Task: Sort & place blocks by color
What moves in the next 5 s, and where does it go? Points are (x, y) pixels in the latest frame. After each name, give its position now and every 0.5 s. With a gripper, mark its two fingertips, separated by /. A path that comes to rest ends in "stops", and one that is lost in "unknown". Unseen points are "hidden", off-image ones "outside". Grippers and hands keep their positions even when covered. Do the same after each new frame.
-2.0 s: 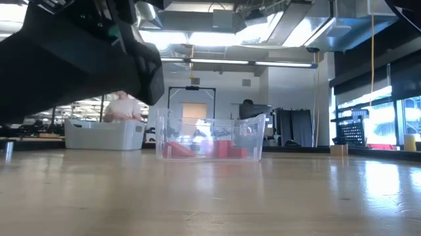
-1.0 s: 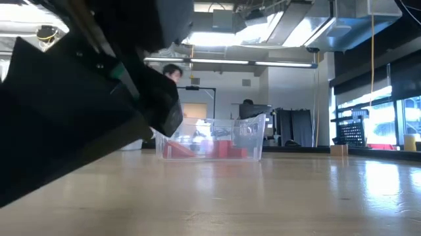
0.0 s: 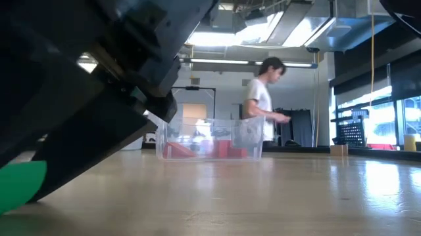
green block: (13, 187) (27, 173) (29, 159) (2, 62) hidden hidden hidden (41, 19) (46, 21) (46, 17) (44, 13)
robot's left gripper: outside outside outside (20, 12)/outside (19, 13)/outside (19, 13)/outside (37, 18)/(9, 8) (52, 17)/(27, 12) (52, 13)/(27, 10) (52, 6)/(26, 3) (54, 13)/(29, 11)
robot's right gripper: outside/(44, 213) (5, 216)/(70, 193) outside/(36, 178) outside outside outside outside (20, 2)/(35, 21) (35, 13)/(47, 29) (33, 4)/(45, 21) outside/(43, 15)

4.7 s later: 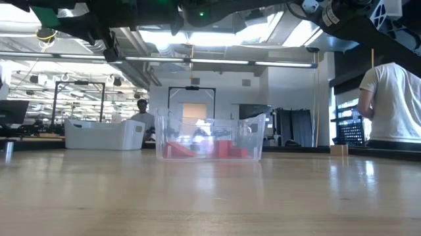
green block: (45, 14) (44, 12) (43, 10) (43, 9) (35, 7) hidden hidden hidden hidden hidden hidden
robot's left gripper: (53, 12)/(28, 9) (56, 14)/(30, 11) (56, 14)/(30, 11) (52, 15)/(35, 12) (50, 14)/(35, 12) outside outside outside outside outside outside
robot's right gripper: (31, 3)/(44, 20) outside/(42, 15) outside/(42, 14) outside/(39, 12) outside/(41, 15) outside/(31, 21) (110, 72)/(120, 82) (168, 9)/(174, 20) outside stops

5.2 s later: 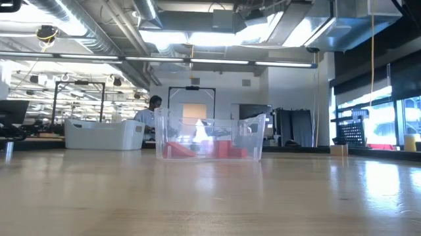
plain wooden block: (339, 150) (339, 150) (339, 150) (339, 150) (339, 150) (339, 150) (339, 150) (339, 150) (338, 150) (333, 148) (303, 139)
robot's left gripper: outside outside outside (86, 3)/outside (125, 18)/(122, 12) (134, 28)/(130, 26) (143, 37)/(141, 34) (143, 39)/(142, 37) (142, 41)/(141, 39) stops
robot's right gripper: outside outside outside (320, 37)/(334, 40) (319, 74)/(335, 73) (301, 108)/(315, 110) (316, 129)/(329, 129) (325, 141)/(338, 139) (326, 150)/(339, 149) (323, 157)/(328, 156) (313, 154)/(316, 153)

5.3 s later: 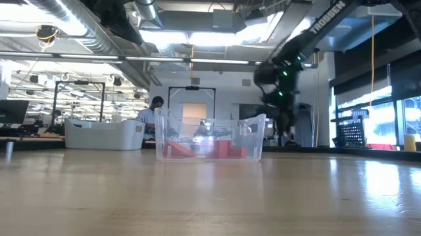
plain wooden block: (285, 133) (235, 93) (203, 65) (191, 53) (186, 50) (187, 52) (187, 53) (189, 54) (195, 57) (201, 61) (197, 55)
robot's left gripper: (141, 42)/(140, 40) (142, 42)/(142, 40) (153, 47)/(154, 46) (166, 51)/(166, 54) (169, 45)/(168, 47) (174, 41)/(170, 47) (176, 39)/(171, 46) (176, 38)/(172, 45) (178, 35)/(174, 42) (183, 26)/(183, 27) (187, 34)/(189, 31)
robot's right gripper: (282, 137)/(284, 136) (231, 101)/(232, 100) (196, 67)/(197, 67) (193, 63)/(193, 62) (183, 58)/(183, 58) (184, 59)/(184, 60) (184, 59)/(185, 60) (184, 59)/(185, 59) (193, 70)/(193, 69) (205, 71)/(204, 69) (202, 64)/(201, 62)

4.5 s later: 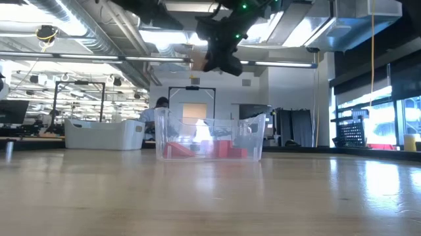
plain wooden block: (201, 61) (197, 55) (197, 54) (197, 55) (196, 56) (196, 58) (209, 66) (205, 71) stops
robot's left gripper: (183, 26)/(183, 27) (187, 34)/(189, 31) (186, 30)/(187, 25) (184, 34)/(182, 38) (188, 45)/(184, 50) (189, 46)/(185, 52) (181, 37)/(179, 42) (170, 53)/(166, 56) (172, 51)/(169, 53) stops
robot's right gripper: (205, 71)/(204, 69) (202, 64)/(201, 62) (205, 64)/(203, 61) (205, 64)/(203, 62) (203, 65)/(200, 63) (202, 67)/(199, 64) (210, 75)/(209, 73) (203, 78)/(205, 79) (200, 78)/(202, 78) stops

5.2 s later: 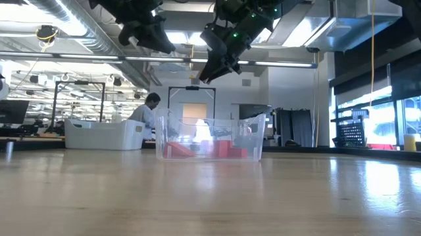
plain wooden block: (205, 75) (207, 77) (207, 77) (205, 76) (203, 74) (200, 73) (198, 70) (196, 68) (191, 62) stops
robot's left gripper: (174, 48)/(170, 51) (168, 55)/(165, 59) (165, 56)/(162, 61) (165, 55)/(159, 63) (165, 55)/(159, 63) (170, 52)/(164, 60) (173, 50)/(168, 56) (178, 50)/(172, 55) (190, 52)/(182, 61) (196, 60)/(187, 72) (196, 64)/(190, 71)
robot's right gripper: (201, 81)/(203, 82) (203, 82)/(205, 83) (204, 83)/(205, 84) (205, 83)/(206, 84) (203, 82)/(205, 83) (200, 80)/(200, 80) (196, 76)/(197, 76) (195, 75)/(196, 75) (191, 69)/(191, 70) (189, 66)/(189, 67) (189, 65)/(189, 66)

